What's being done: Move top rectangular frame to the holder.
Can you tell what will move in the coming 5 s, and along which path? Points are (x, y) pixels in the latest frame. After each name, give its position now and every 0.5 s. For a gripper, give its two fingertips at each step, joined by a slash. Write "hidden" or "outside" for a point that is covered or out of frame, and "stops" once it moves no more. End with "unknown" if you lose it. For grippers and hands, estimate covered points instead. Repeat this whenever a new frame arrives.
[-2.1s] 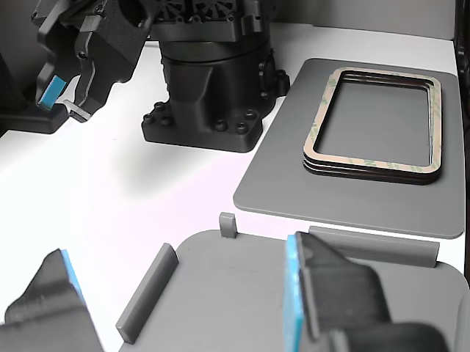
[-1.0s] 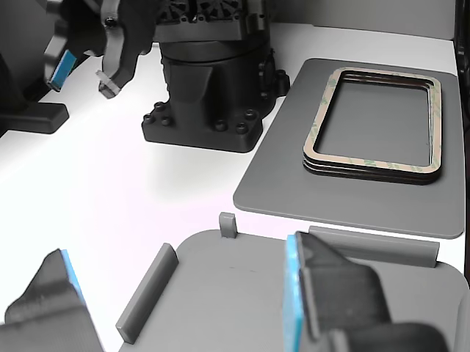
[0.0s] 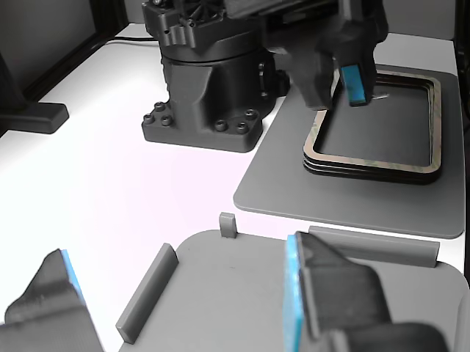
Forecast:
rectangular frame with tan tape: (379, 118) (379, 118) (379, 118) (379, 118) (379, 118) (379, 118) (379, 118) (379, 118) (379, 117) (388, 109) (404, 99)
left gripper: (319, 108)/(358, 104) (362, 127)/(384, 115) (406, 147)/(409, 126) (405, 156)/(408, 135) (403, 166)/(406, 143) (398, 171)/(401, 149) (394, 174)/(397, 155) (392, 174)/(394, 160) (390, 173)/(392, 162) (381, 158)/(385, 150) (367, 135)/(375, 129)

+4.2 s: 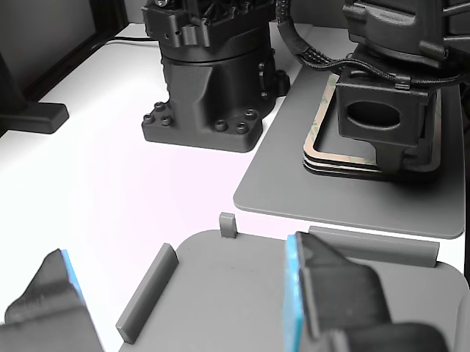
rectangular frame with tan tape: (379, 116) (395, 105) (410, 94) (426, 84) (393, 153) (360, 222) (328, 291) (318, 300) (308, 309) (300, 317) (301, 319)
left gripper: (389, 172)/(391, 163) (375, 149)/(381, 142) (362, 126)/(372, 121) (348, 103)/(362, 100) (277, 163)/(292, 164) (206, 224)/(222, 228) (135, 285)/(152, 292) (130, 292)/(148, 300) (126, 300)/(144, 309) (122, 307)/(141, 316) (125, 310)/(142, 318)

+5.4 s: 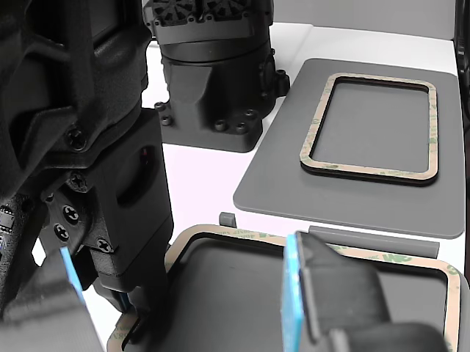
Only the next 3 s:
left gripper: (126, 312)/(144, 319) (127, 314)/(147, 321) (122, 313)/(149, 321) (95, 296)/(148, 313) (66, 254)/(128, 275) (33, 175)/(82, 191) (7, 111)/(46, 125)

